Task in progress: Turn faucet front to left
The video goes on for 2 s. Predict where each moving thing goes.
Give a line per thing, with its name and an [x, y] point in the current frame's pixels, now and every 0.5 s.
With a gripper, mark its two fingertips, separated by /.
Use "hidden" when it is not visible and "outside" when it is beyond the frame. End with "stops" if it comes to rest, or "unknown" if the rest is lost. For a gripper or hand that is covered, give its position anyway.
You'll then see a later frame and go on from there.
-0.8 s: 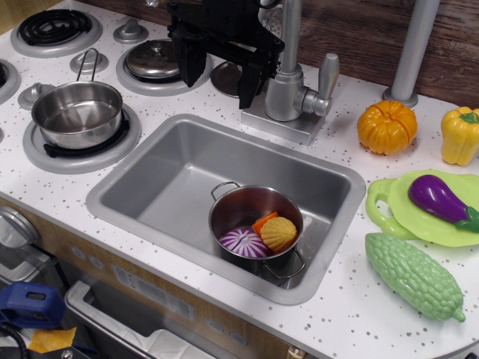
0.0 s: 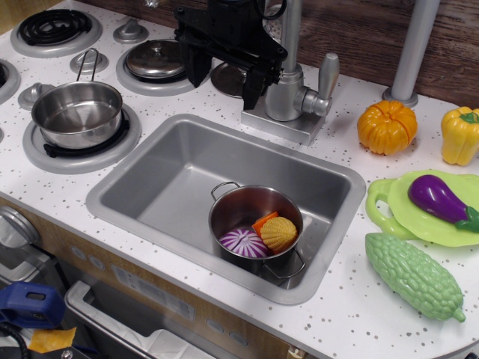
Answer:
black robot gripper: [196, 87]/[249, 109] [206, 69]/[255, 89] [217, 58]/[249, 73] [209, 49]/[232, 59] [199, 31]/[218, 41]

